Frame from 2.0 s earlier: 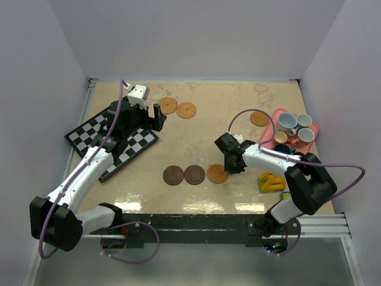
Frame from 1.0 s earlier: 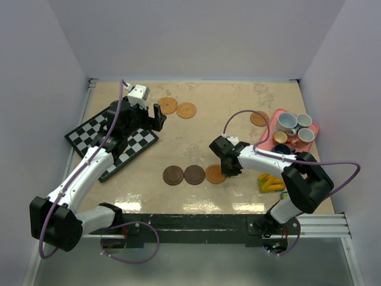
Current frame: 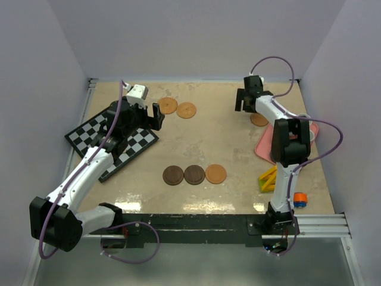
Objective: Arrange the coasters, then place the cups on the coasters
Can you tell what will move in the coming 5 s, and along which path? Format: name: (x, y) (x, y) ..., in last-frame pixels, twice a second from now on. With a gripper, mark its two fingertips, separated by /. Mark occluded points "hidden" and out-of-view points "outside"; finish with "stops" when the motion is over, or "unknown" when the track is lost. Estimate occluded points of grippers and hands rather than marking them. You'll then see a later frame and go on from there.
light wooden coaster: (260, 119) (260, 119) (257, 119) (231, 124) (205, 134) (194, 139) (194, 139) (194, 139) (194, 139) (184, 144) (182, 149)
robot's right gripper: (241, 110)/(259, 111) (245, 111)/(261, 112) (240, 115)/(253, 116) (213, 125)/(225, 124) (180, 144)/(192, 139) (186, 130)/(200, 125) (193, 129)/(202, 126) (193, 133)/(199, 129) (191, 134)/(196, 130) (183, 138)/(186, 136) (184, 144)/(186, 142)

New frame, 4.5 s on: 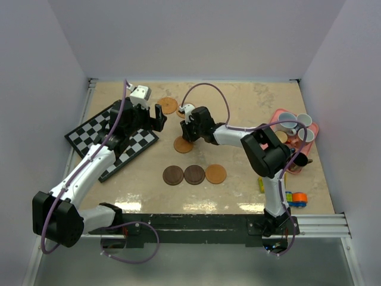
light wooden coaster: (183, 145) (182, 149) (182, 153) (182, 153) (182, 153) (183, 154) stops
robot's right gripper: (183, 138)/(186, 136) (184, 144)/(186, 142) (176, 135)/(182, 131) (174, 139)/(180, 136) (174, 144)/(179, 141) (176, 146)/(181, 144) (175, 147)/(185, 143) (186, 151)/(194, 148) (186, 151)/(191, 149) stops

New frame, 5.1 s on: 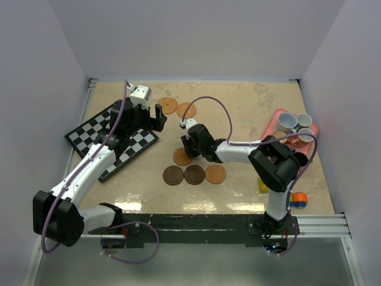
robot's left gripper: (147, 112)/(166, 117) (147, 112)/(166, 117) (146, 112)/(165, 117) (137, 137)/(153, 137) (152, 176)/(159, 175) (160, 182)/(163, 182) (162, 181)/(164, 180) (163, 181)/(165, 181) (165, 182)/(167, 181) (157, 174)/(167, 172) (134, 117)/(153, 116)
robot's right gripper: (186, 152)/(190, 149) (186, 154)/(190, 152) (183, 156)/(195, 150) (184, 127)/(199, 122) (193, 116)/(210, 112) (193, 117)/(209, 113) (193, 117)/(209, 113) (192, 118)/(209, 114) (192, 118)/(209, 114) (190, 119)/(207, 115) (180, 114)/(196, 107)

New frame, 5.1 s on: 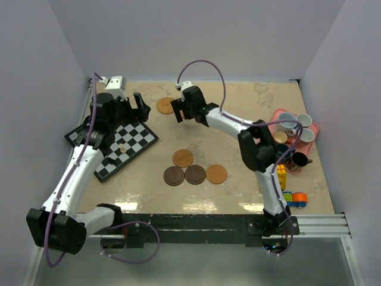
woven tan coaster: (186, 110) (186, 110) (189, 114) (203, 133) (205, 143) (205, 143) (205, 143) (202, 145) (201, 148) (203, 152) (204, 154)
robot's left gripper: (129, 108)/(150, 108) (126, 118)/(147, 119) (127, 119)/(146, 119) (128, 120)/(148, 121) (129, 121)/(148, 122) (134, 123)/(151, 124) (138, 124)/(152, 125) stops
robot's right gripper: (179, 116)/(194, 108) (177, 115)/(188, 108) (180, 115)/(188, 110) (196, 139)/(205, 135) (192, 124)/(206, 119) (201, 127)/(213, 124) (202, 135)/(211, 132) (198, 138)/(206, 136) (199, 139)/(207, 138) (202, 144)/(210, 142) (202, 146)/(210, 145)

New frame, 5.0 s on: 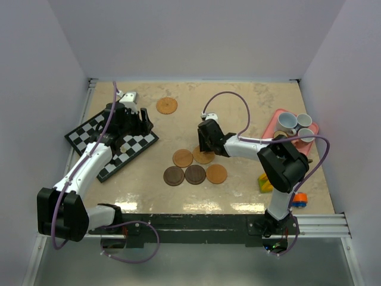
woven tan coaster: (167, 105) (167, 105) (167, 105) (167, 105) (167, 105) (167, 105) (167, 105) (167, 105) (169, 107) (177, 114) (190, 125)
robot's left gripper: (140, 124)/(153, 125) (140, 124)/(153, 125) (140, 124)/(153, 125) (140, 124)/(153, 125) (140, 125)/(153, 126) (144, 124)/(158, 125) (155, 103)/(168, 102) (156, 104)/(168, 104) (158, 104)/(168, 105) (169, 111)/(176, 113) (180, 126)/(187, 128)
robot's right gripper: (202, 146)/(210, 145) (203, 148)/(210, 147) (203, 149)/(210, 148) (203, 150)/(211, 148) (201, 148)/(212, 146) (194, 130)/(207, 128) (212, 128)/(229, 127) (215, 124)/(233, 122) (216, 125)/(233, 123) (214, 128)/(231, 126) (213, 129)/(230, 127)

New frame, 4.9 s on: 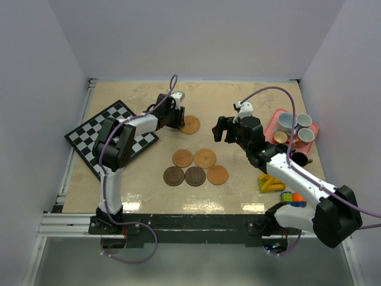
woven tan coaster: (189, 125) (191, 126) (193, 127) (193, 127) (193, 129) (189, 139) (191, 140) (193, 141) stops
robot's left gripper: (179, 124)/(185, 126) (178, 130)/(189, 133) (141, 105)/(161, 107) (139, 105)/(159, 107) (142, 105)/(161, 107) stops
robot's right gripper: (213, 129)/(230, 127) (210, 128)/(228, 126) (201, 120)/(209, 117) (191, 126)/(192, 125) (192, 129)/(192, 129) (187, 137)/(187, 137) (190, 138)/(190, 138) (192, 140)/(192, 140) (192, 140)/(192, 140) (191, 139)/(193, 139) (184, 127)/(190, 126)

